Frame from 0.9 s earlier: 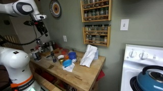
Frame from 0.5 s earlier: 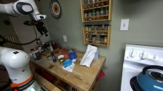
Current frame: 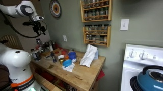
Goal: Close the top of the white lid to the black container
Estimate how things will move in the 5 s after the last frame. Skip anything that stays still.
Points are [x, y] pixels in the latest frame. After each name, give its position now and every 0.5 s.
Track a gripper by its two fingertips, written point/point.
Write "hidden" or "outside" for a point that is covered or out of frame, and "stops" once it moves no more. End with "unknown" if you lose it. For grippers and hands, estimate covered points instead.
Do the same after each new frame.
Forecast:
gripper: [45, 35]/[40, 35] [41, 38]/[34, 38] [41, 39]/[34, 39] [37, 41]/[30, 42] [34, 45]/[31, 46] [33, 47]/[33, 47] [34, 48]/[33, 48] [35, 49]/[35, 49] stops

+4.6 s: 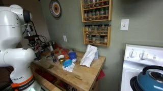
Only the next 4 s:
gripper: [35, 49]/[35, 49] [35, 49]/[35, 49] [35, 50]/[35, 50] [35, 51]/[35, 51] [35, 51]/[35, 51] [36, 49]/[33, 49] [36, 46]/[30, 46] [34, 44]/[29, 44] [33, 42]/[28, 42]

